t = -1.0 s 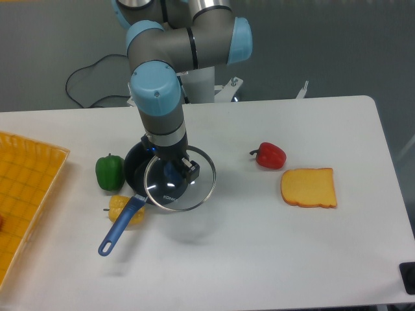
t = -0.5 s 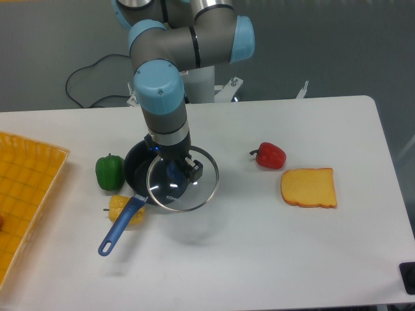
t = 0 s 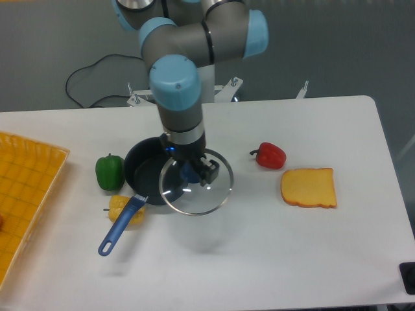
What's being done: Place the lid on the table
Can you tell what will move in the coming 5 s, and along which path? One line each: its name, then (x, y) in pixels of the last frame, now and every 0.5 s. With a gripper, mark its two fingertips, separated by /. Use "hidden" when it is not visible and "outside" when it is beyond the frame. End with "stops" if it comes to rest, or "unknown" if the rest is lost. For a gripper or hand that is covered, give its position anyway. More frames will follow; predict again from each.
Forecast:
glass lid with blue knob: (196, 181) (226, 190) (239, 201) (240, 212) (238, 218) (237, 219) (236, 220) stops
gripper: (199, 182)/(182, 169) (234, 189)/(214, 178) (250, 200)/(228, 191) (251, 212)/(229, 204) (248, 217)/(227, 209) (247, 218)/(226, 209) (246, 219)/(224, 210) (245, 219)/(223, 210) (245, 219)/(222, 210) (245, 220)/(221, 210) (249, 223)/(217, 209)

